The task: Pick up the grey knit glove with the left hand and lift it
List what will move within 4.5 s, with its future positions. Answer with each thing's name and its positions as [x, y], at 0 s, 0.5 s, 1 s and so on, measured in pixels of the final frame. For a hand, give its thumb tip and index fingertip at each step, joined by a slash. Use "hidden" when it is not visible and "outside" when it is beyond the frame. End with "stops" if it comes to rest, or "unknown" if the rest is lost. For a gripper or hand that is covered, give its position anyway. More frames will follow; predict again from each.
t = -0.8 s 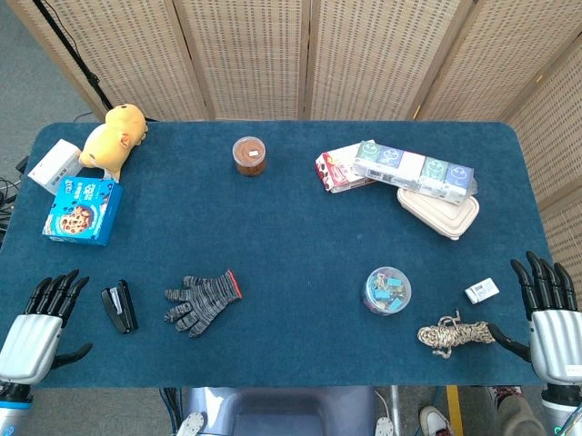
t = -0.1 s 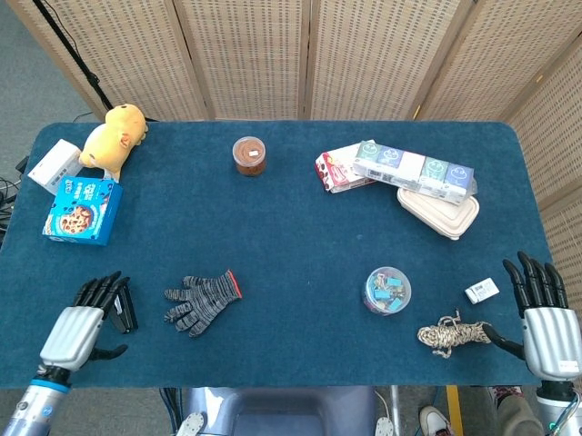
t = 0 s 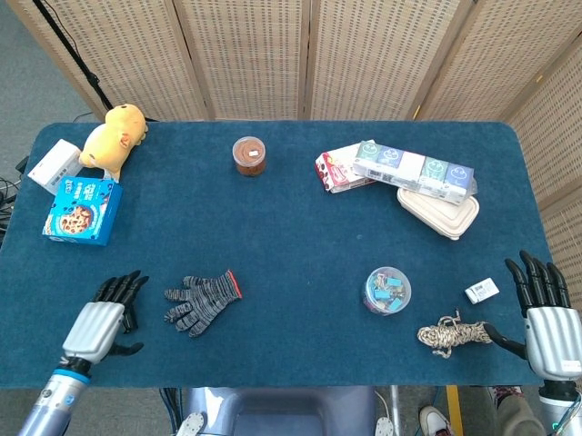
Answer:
grey knit glove: [205, 301] [205, 301] [205, 301] [206, 300] [205, 296] [210, 289] [239, 279] [278, 256] [302, 242] [308, 242]
left robot hand: [143, 344]/[148, 277] [200, 332]/[209, 267] [211, 326]/[215, 263] [213, 321]/[217, 271] [206, 314]/[212, 281] [206, 302]/[215, 277] [233, 288]/[247, 267] [270, 263]/[287, 245] [292, 248]/[311, 230] [299, 248]/[318, 230]
right robot hand: [485, 324]/[507, 260] [481, 327]/[500, 262] [482, 326]/[503, 261] [482, 326]/[504, 261] [482, 325]/[504, 261] [481, 324]/[502, 259] [458, 321]/[466, 256] [412, 327]/[404, 262] [376, 326]/[360, 262] [364, 320]/[348, 259]

